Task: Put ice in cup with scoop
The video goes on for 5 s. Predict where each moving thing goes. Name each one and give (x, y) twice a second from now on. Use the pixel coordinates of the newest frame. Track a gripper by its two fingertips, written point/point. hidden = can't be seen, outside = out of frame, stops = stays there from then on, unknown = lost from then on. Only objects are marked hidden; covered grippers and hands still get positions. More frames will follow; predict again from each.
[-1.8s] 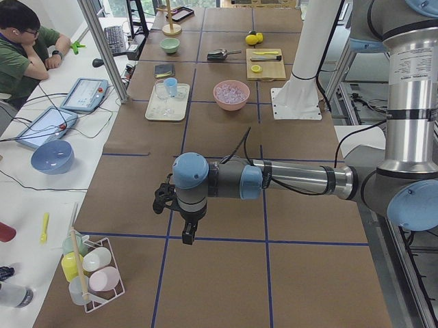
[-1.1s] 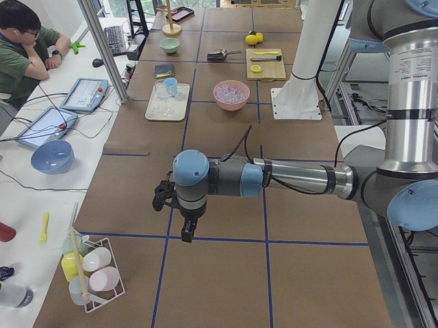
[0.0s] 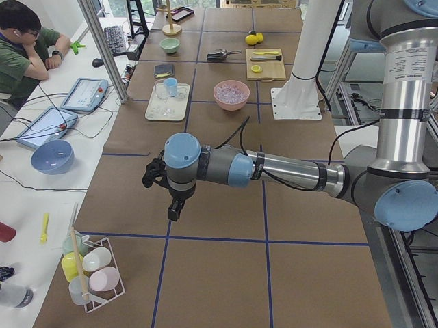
robot's left gripper: (178, 217)/(188, 194) (167, 195)/(182, 175) (166, 174)/(185, 162) (183, 145)/(200, 138) (202, 129)/(219, 126) (218, 118)/(234, 118) (226, 114)/(241, 114) stops
robot's right gripper: (230, 7)/(229, 2) (226, 9)/(224, 4) (222, 10)/(219, 5) (221, 12)/(218, 7) (220, 15)/(217, 10) (220, 20)/(217, 15) (224, 28)/(222, 23) (229, 35)/(228, 29) (234, 45)/(234, 39) (238, 53)/(238, 46) (238, 56)/(238, 50)

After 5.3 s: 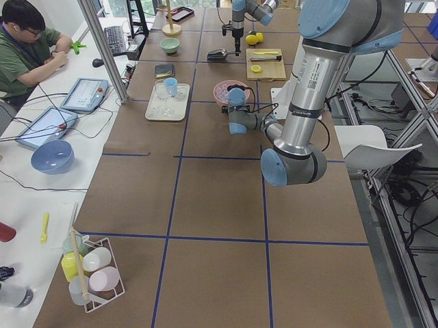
metal scoop: (221, 54) (221, 53) (218, 50) (215, 45) (211, 40) (216, 45) (222, 52) (228, 59) (232, 65) (237, 69) (242, 72)
robot's right gripper: (239, 58)/(239, 52) (240, 59)/(239, 54) (240, 57)/(240, 56) (237, 44)/(236, 42) (234, 40)/(233, 38) (236, 41)/(234, 40) (243, 42)/(240, 40) (247, 44)/(245, 43) (251, 49)/(248, 47) (257, 51)/(254, 49) (258, 52)/(255, 51)

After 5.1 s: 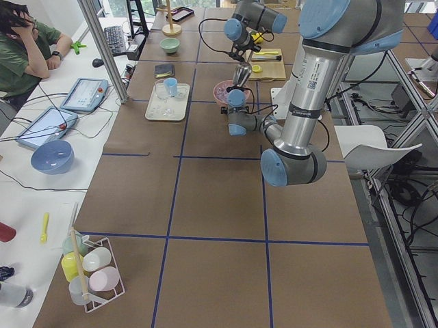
metal scoop: (242, 72) (239, 78) (237, 81) (235, 83) (235, 84) (235, 83) (232, 79) (228, 74) (220, 69) (204, 65) (187, 60)
robot's right gripper: (258, 52)/(255, 51) (254, 59)/(251, 58) (251, 67)/(248, 66) (249, 71)/(246, 70) (250, 70)/(247, 69) (249, 74)/(246, 73) (250, 72)/(247, 71) (249, 71)/(246, 70) (241, 63)/(238, 62) (228, 54)/(226, 52) (210, 55)/(209, 53)

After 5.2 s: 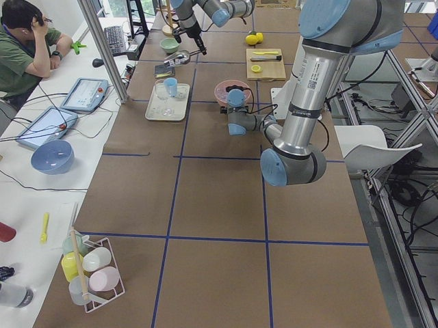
metal scoop: (181, 59) (179, 63) (179, 67) (179, 69) (180, 70) (181, 69) (183, 68) (184, 67) (184, 65) stops
robot's right gripper: (207, 56)/(206, 54) (206, 60)/(205, 58) (206, 65)/(205, 63) (207, 66)/(206, 64) (205, 67)/(204, 65) (207, 66)/(206, 63) (208, 62)/(207, 59) (208, 59)/(207, 57) (208, 55)/(207, 52) stops

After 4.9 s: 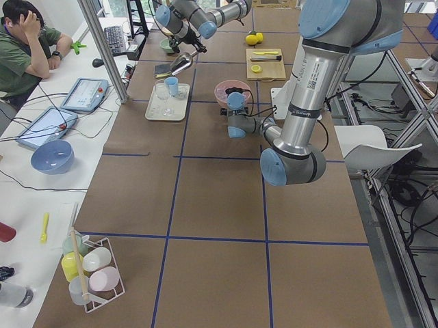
metal scoop: (183, 63) (183, 61) (185, 56) (189, 43) (194, 34) (200, 32) (203, 31) (204, 32) (204, 34) (206, 38) (213, 45)
robot's left gripper: (227, 114)/(242, 113) (227, 114)/(242, 113) (226, 113)/(241, 113) (223, 112)/(238, 112) (213, 116)/(229, 115) (191, 130)/(208, 125) (165, 153)/(182, 143) (155, 193)/(169, 176) (175, 222)/(184, 200) (190, 241)/(199, 218) (191, 241)/(200, 218)
robot's right gripper: (208, 53)/(206, 51) (208, 53)/(206, 50) (209, 49)/(208, 47) (214, 38)/(212, 36) (220, 36)/(219, 34) (225, 35)/(224, 34) (227, 35)/(226, 33) (227, 36)/(227, 34) (227, 37)/(227, 36) (228, 42)/(228, 40) (234, 52)/(234, 50)

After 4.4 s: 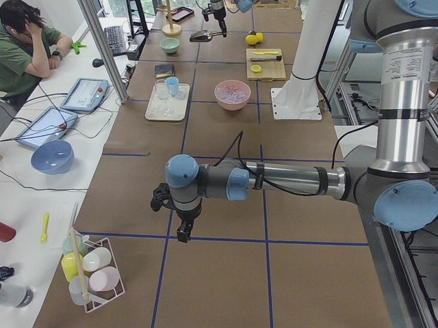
metal scoop: (204, 36) (211, 44) (218, 51) (220, 53) (221, 55) stops
robot's right gripper: (228, 40)/(227, 39) (232, 49)/(232, 48) (240, 56)/(240, 55) (243, 59)/(243, 57) (243, 59)/(243, 57) (242, 59)/(241, 53) (230, 47)/(230, 41) (220, 29)/(218, 23) (221, 14)/(220, 8) (224, 9)/(224, 3) (225, 10)/(225, 4)

